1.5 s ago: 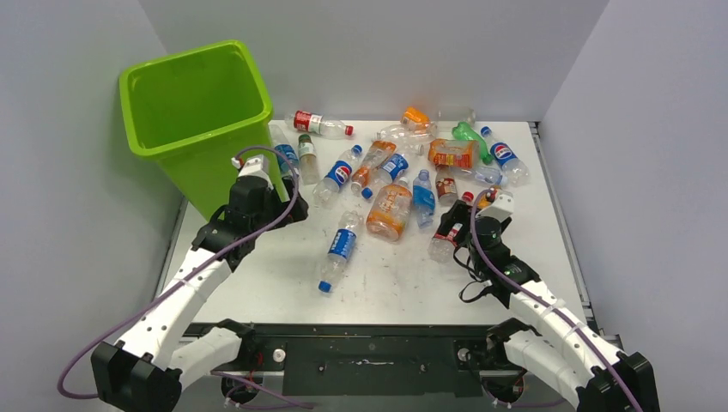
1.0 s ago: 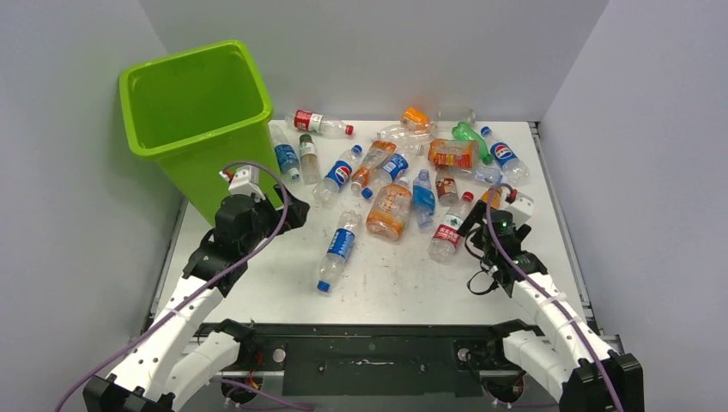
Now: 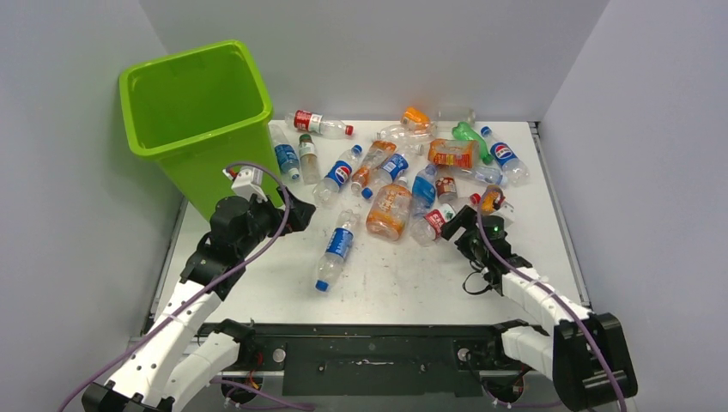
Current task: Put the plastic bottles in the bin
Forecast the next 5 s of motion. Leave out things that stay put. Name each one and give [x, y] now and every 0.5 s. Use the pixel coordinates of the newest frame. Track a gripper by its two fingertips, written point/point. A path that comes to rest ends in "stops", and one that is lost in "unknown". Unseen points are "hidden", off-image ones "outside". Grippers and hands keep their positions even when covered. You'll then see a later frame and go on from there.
clear water bottle with red label and red cap: [440, 220] [439, 219] [438, 218] [438, 216] [447, 207] [400, 230] [378, 250] [376, 246] [361, 224] [280, 123] hidden
robot's left gripper: [284, 210]/[313, 206] [286, 209]/[314, 206] [286, 209]/[314, 206] [286, 209]/[314, 206] [287, 209]/[315, 207] [323, 184]/[338, 192] [365, 191]/[385, 207] [366, 199]/[382, 209] [369, 199]/[376, 204] [221, 74]/[239, 77] [199, 20]/[217, 20]
robot's right gripper: [444, 226]/[468, 242] [438, 223]/[459, 242] [430, 209]/[451, 228] [426, 209]/[444, 226] [437, 219]/[449, 225] [392, 248]/[402, 238] [375, 269]/[385, 256] [371, 268]/[382, 255] [365, 269]/[390, 243] [404, 244]/[427, 221] [392, 248]/[420, 232]

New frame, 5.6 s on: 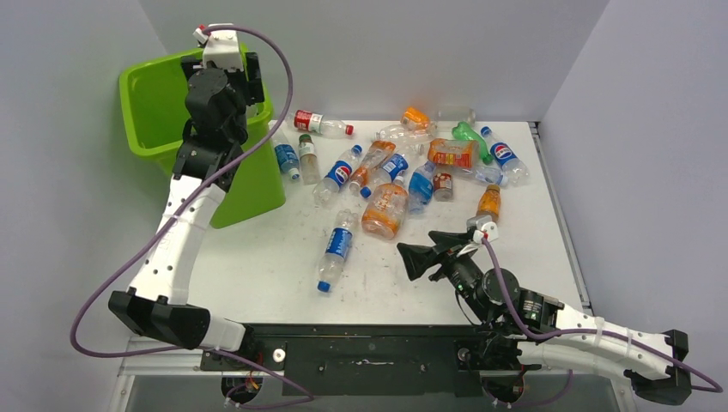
Pepsi bottle with blue cap: [339, 249] [339, 249] [339, 249] [339, 249] [338, 250] [338, 245] [342, 231] [346, 216] [350, 200] [348, 194] [352, 193]
robot's left gripper: [210, 72]/[245, 70] [231, 59]/[287, 63] [319, 184]/[352, 206] [314, 201]/[349, 216] [314, 240]/[345, 249] [323, 237]/[350, 245] [330, 244]/[344, 247] [346, 197]/[358, 197] [352, 191]/[358, 188] [349, 187]/[353, 184] [343, 190]/[353, 184]
robot's right gripper: [398, 244]/[428, 232] [404, 235]/[437, 228] [422, 226]/[454, 230] [407, 244]/[433, 250] [390, 253]/[417, 255] [389, 259]/[414, 260] [389, 260]/[414, 258] [393, 249]/[415, 241] [369, 250]/[389, 238] [366, 249]/[383, 237] [368, 244]/[375, 238]

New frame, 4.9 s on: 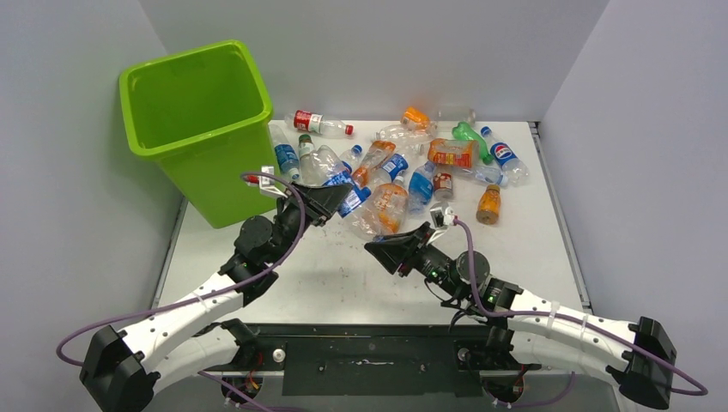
Pepsi bottle with blue cap: [347, 196] [366, 186] [357, 217] [356, 220] [358, 226] [365, 202] [372, 198] [378, 199] [381, 200] [366, 187] [330, 155]
robot's left gripper: [346, 187]/[350, 184] [303, 168]/[333, 183] [365, 212]/[370, 255] [365, 212]/[365, 239] [367, 221]/[369, 236] [361, 190]/[369, 201] [372, 196]/[375, 207] [359, 184]/[368, 213] [346, 143]/[358, 162] [365, 148]/[372, 163] [359, 145]/[364, 152]
robot's right gripper: [368, 242]/[373, 238] [390, 229]/[399, 224] [391, 250]/[401, 243] [387, 255]/[396, 247] [380, 252]/[406, 228] [389, 262]/[409, 233] [362, 246]/[384, 218] [363, 246]/[376, 226] [367, 251]/[381, 231] [365, 251]/[379, 232] [364, 258]/[385, 231]

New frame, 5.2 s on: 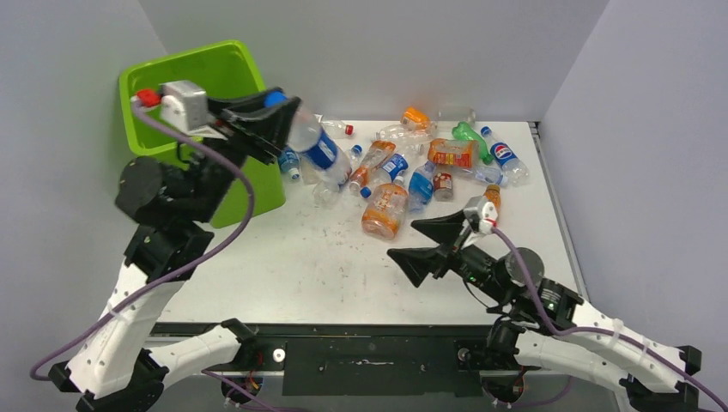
Pepsi bottle with blue cap: [312, 139] [257, 115] [233, 113] hidden hidden hidden hidden hidden hidden hidden hidden
small orange juice bottle: [489, 205] [489, 205] [489, 205] [489, 205] hidden hidden hidden [465, 183] [446, 197] [438, 221] [438, 222]
robot's left gripper: [284, 89]/[297, 95] [173, 32]/[191, 29] [190, 57]/[228, 50] [275, 78]/[322, 91] [319, 194]/[352, 212] [308, 192]/[342, 206] [311, 194]/[345, 209] [312, 197]/[346, 213] [326, 179]/[355, 200] [391, 178]/[404, 202] [424, 185]/[433, 206]
robot's right gripper: [387, 249]/[409, 222] [391, 256]/[416, 235] [395, 252]/[421, 234] [410, 221]/[445, 220] [468, 196]/[496, 214] [482, 200]/[509, 215] [476, 201]/[500, 214] [460, 191]/[480, 200] [433, 208]/[448, 197] [428, 234]/[434, 215] [425, 235]/[432, 216]

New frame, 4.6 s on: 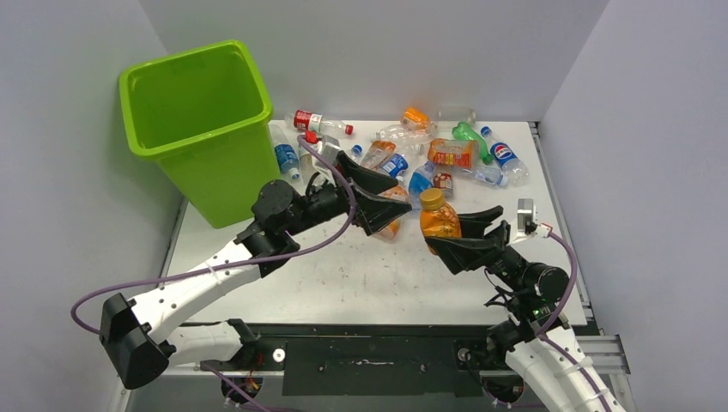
robot's left gripper: [398, 181]/[411, 204] [429, 187]/[436, 204] [437, 192]/[442, 203] [440, 197]/[448, 215] [438, 199]/[444, 209] [255, 65]/[277, 68] [200, 47]/[220, 43] [210, 75]/[253, 67] [294, 114]/[339, 133] [330, 211]/[359, 233] [329, 211]/[360, 232]
robot's right gripper: [428, 234]/[435, 215] [425, 235]/[432, 217] [425, 237]/[432, 218] [425, 236]/[432, 218] [421, 239]/[434, 212] [435, 228]/[455, 205] [428, 222]/[450, 215] [434, 217]/[459, 219] [426, 215]/[454, 216] [402, 229]/[429, 234] [424, 202]/[446, 216]

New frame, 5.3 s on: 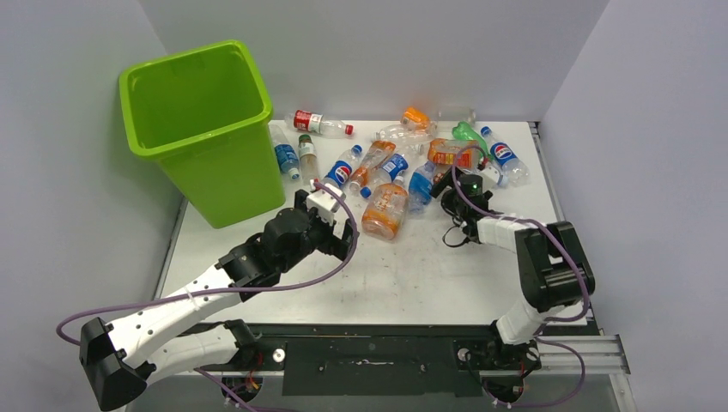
small bottle with wide red cap: [444, 182] [444, 182] [439, 176] [423, 174] [408, 205] [404, 211] [400, 218] [360, 192] [269, 131] [225, 109] hidden
robot's left gripper: [327, 212]/[358, 232] [327, 213]/[358, 234] [326, 213]/[357, 234] [321, 208]/[354, 227] [342, 182]/[364, 201] [377, 183]/[394, 200] [394, 189]/[400, 195] [376, 180]/[385, 189] [212, 80]/[236, 80] [182, 64]/[202, 59] [193, 80]/[238, 68]
robot's right gripper: [435, 186]/[458, 201] [435, 178]/[458, 189] [432, 189]/[448, 196] [414, 181]/[431, 181] [407, 231]/[417, 216] [405, 239]/[412, 221] [398, 242]/[406, 224] [395, 241]/[412, 214] [418, 230]/[443, 215] [416, 226]/[445, 221] [429, 221]/[459, 223]

